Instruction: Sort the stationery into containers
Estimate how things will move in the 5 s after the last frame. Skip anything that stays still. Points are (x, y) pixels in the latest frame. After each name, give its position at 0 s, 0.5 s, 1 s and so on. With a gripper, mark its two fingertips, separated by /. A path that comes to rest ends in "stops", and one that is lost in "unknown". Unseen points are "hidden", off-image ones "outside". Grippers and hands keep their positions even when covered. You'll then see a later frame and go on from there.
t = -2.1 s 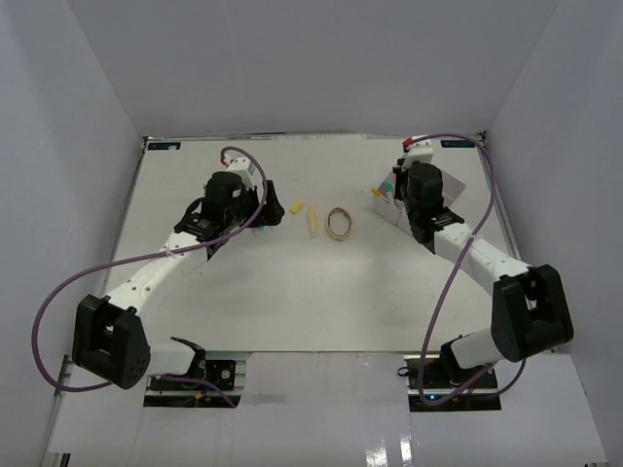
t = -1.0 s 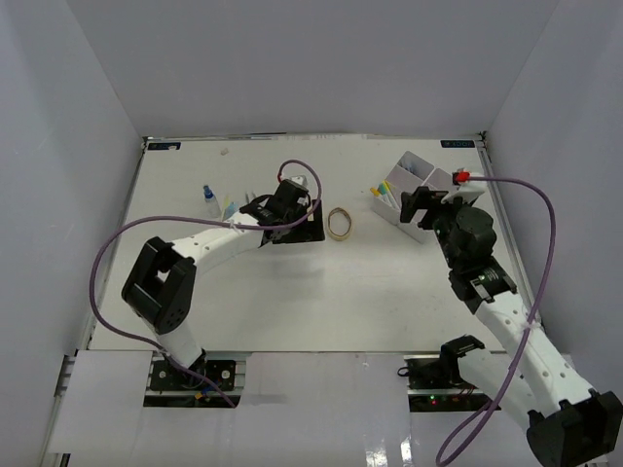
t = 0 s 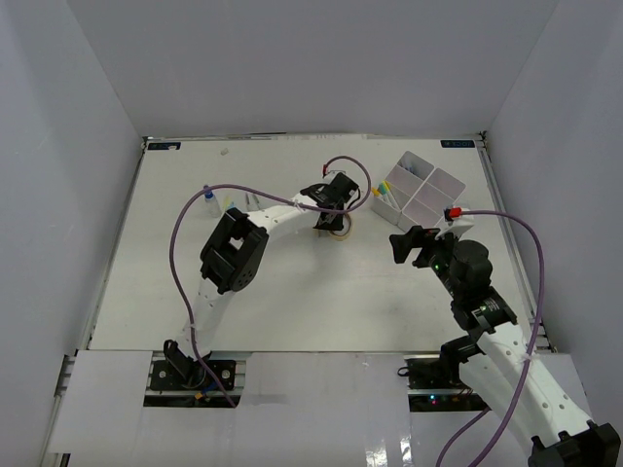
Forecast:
beige tape roll: (339, 224) (344, 236) (352, 231) (355, 231) (371, 214) (393, 176) (402, 148) (401, 164) (399, 180) (400, 184) (400, 186)
robot's left gripper: (324, 226)/(333, 226) (331, 234)/(333, 235) (342, 223)/(343, 224) (346, 221)/(347, 222) (329, 213)/(356, 233) (256, 202)/(285, 204) (237, 228)/(265, 227) (235, 229)/(264, 227) (231, 229)/(260, 227) (217, 228)/(247, 224) (199, 234)/(218, 226)
robot's right gripper: (392, 235)/(421, 233) (384, 237)/(413, 232) (365, 228)/(388, 220) (363, 226)/(373, 223) (374, 217)/(378, 215) (399, 174)/(405, 171) (403, 148)/(408, 145) (408, 170)/(412, 167) (401, 175)/(421, 163) (399, 173)/(430, 161) (383, 226)/(406, 215)

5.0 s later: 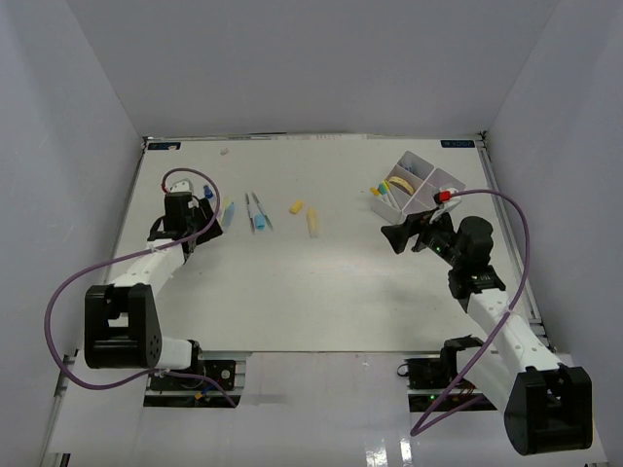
clear bottle with blue cap: (211, 200) hidden hidden hidden hidden (213, 192) (213, 193) (218, 196) (265, 187) (291, 210) (289, 218)
robot's left gripper: (199, 234)/(218, 226) (197, 210)/(219, 204) (201, 205)/(223, 200) (209, 202)/(217, 200) (217, 179)/(219, 179) (206, 160)/(227, 157) (207, 191)/(226, 188) (212, 192)/(222, 190) (255, 169)/(264, 173) (288, 213)/(294, 223) (289, 219)/(294, 229)
robot's right gripper: (383, 226)/(406, 216) (373, 230)/(396, 214) (372, 231)/(395, 215) (371, 233)/(394, 216) (368, 234)/(388, 213) (366, 238)/(385, 217) (365, 242)/(383, 221) (365, 244)/(383, 223) (349, 220)/(364, 200) (300, 210)/(315, 195) (279, 211)/(291, 202)

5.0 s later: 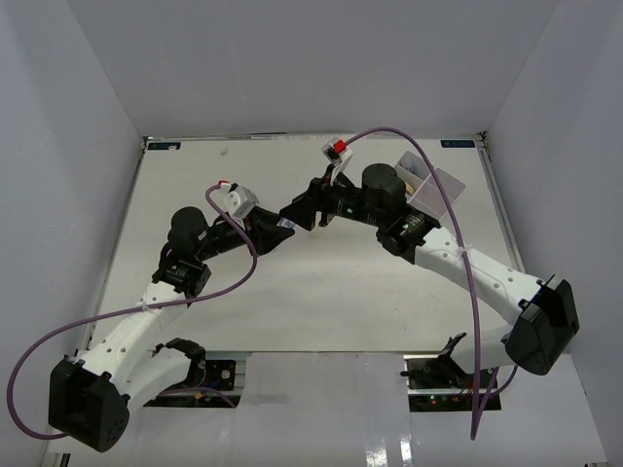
clear bottle with blue cap: (289, 218) (289, 216) (330, 212) hidden hidden (435, 205) (435, 205) (435, 205) (435, 205) (435, 205) hidden
thin yellow pen: hidden hidden hidden hidden hidden hidden (225, 214) (225, 214) (224, 214) (225, 207) (229, 192)
robot's left gripper: (289, 220)/(294, 229) (289, 216)/(295, 226) (271, 205)/(294, 218) (232, 212)/(260, 210) (222, 213)/(251, 209) (211, 212)/(241, 207) (204, 217)/(231, 210) (203, 221)/(221, 217) (210, 219)/(223, 216) (216, 218)/(222, 217) (220, 213)/(222, 213)
robot's right gripper: (280, 211)/(291, 201) (279, 208)/(284, 205) (357, 184)/(364, 183) (439, 171)/(447, 172) (439, 183)/(447, 184) (432, 176)/(458, 180) (419, 203)/(452, 203) (410, 218)/(441, 216) (410, 218)/(440, 216) (408, 218)/(438, 216) (388, 220)/(412, 212)

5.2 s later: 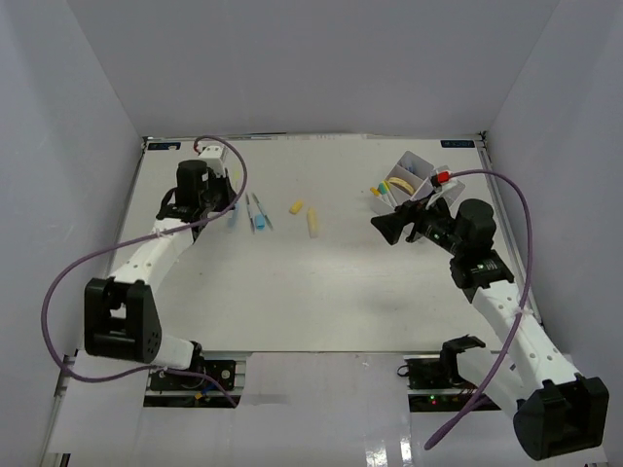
thin yellow pen: (230, 187) (296, 203) (298, 206) (316, 203) hidden hidden hidden hidden (436, 182) stops
thin grey-purple pen: (250, 212) hidden hidden hidden hidden (250, 212) (250, 212) (250, 212) (250, 212) (248, 211) (259, 186)
robot's left gripper: (234, 195)/(235, 195) (285, 219)/(287, 220) (291, 219)/(292, 220) (281, 210)/(301, 228) (249, 213)/(277, 216) (238, 219)/(266, 217) (239, 221)/(267, 218) (238, 221)/(260, 214) (241, 209)/(255, 204) (245, 213)/(247, 213) (259, 190)/(260, 190)
robot's right gripper: (372, 219)/(393, 208) (314, 205)/(332, 193) (290, 200)/(299, 195) (316, 186)/(318, 185) (450, 152)/(453, 152) (455, 162)/(458, 163) (445, 153)/(473, 158) (419, 201)/(449, 204) (406, 215)/(436, 214) (405, 215)/(436, 214) (393, 214)/(420, 209)

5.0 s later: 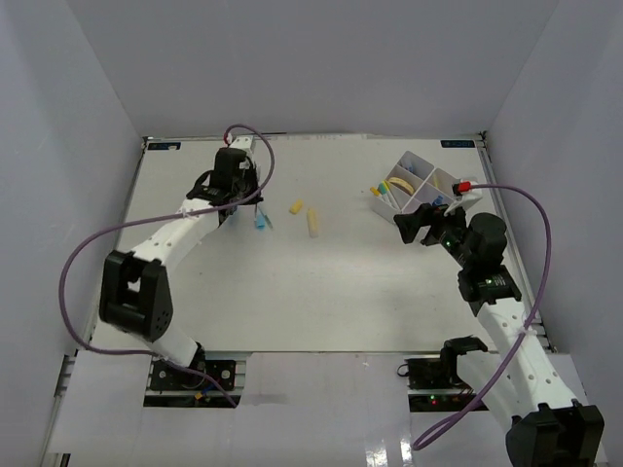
thin grey-purple pen: (257, 185) (278, 201) (283, 216) (292, 214) (337, 192) hidden hidden (437, 182) stops
thin teal pen: (263, 211) (263, 211) hidden hidden (263, 211) (263, 211) (263, 211) (263, 211) (263, 211) (266, 211) (281, 209)
robot's left gripper: (256, 192)/(258, 192) (281, 215)/(282, 216) (284, 222)/(284, 222) (280, 216)/(290, 225) (254, 215)/(281, 220) (238, 224)/(267, 223) (234, 226)/(264, 223) (238, 210)/(267, 201) (247, 210)/(269, 204) (258, 207)/(266, 205) (280, 203)/(281, 203)
robot's right gripper: (395, 216)/(422, 211) (326, 210)/(347, 198) (281, 206)/(296, 198) (285, 202)/(286, 201) (397, 157)/(399, 157) (459, 157)/(462, 157) (445, 160)/(465, 162) (422, 201)/(448, 202) (397, 221)/(423, 219) (392, 224)/(418, 221) (391, 225)/(417, 222)

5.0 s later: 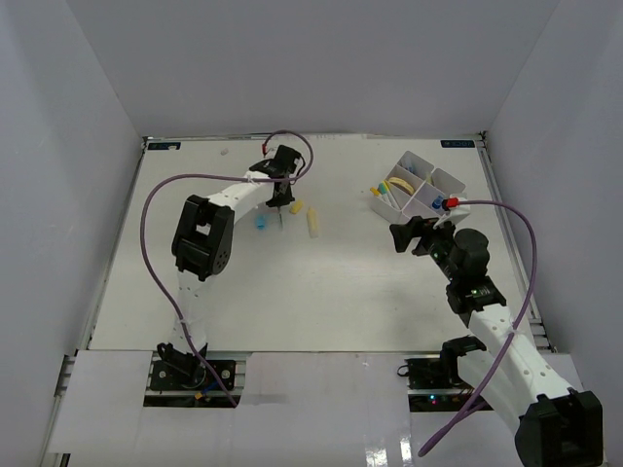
thin teal pen: (279, 209) (297, 206) (304, 213) (298, 225) (319, 207) hidden (440, 182) stops
robot's left gripper: (278, 204)/(279, 204) (302, 195)/(303, 196) (304, 220)/(305, 221) (304, 217)/(305, 218) (292, 207)/(313, 227) (259, 206)/(288, 212) (245, 210)/(274, 212) (235, 211)/(265, 210) (219, 212)/(247, 207) (223, 215)/(244, 212) (231, 216)/(238, 215)
robot's right gripper: (391, 225)/(417, 221) (354, 207)/(374, 198) (305, 203)/(321, 193) (296, 206)/(301, 203) (318, 189)/(319, 189) (450, 152)/(452, 153) (455, 158)/(462, 160) (440, 148)/(468, 154) (405, 206)/(430, 205) (396, 225)/(418, 222) (392, 231)/(415, 225)

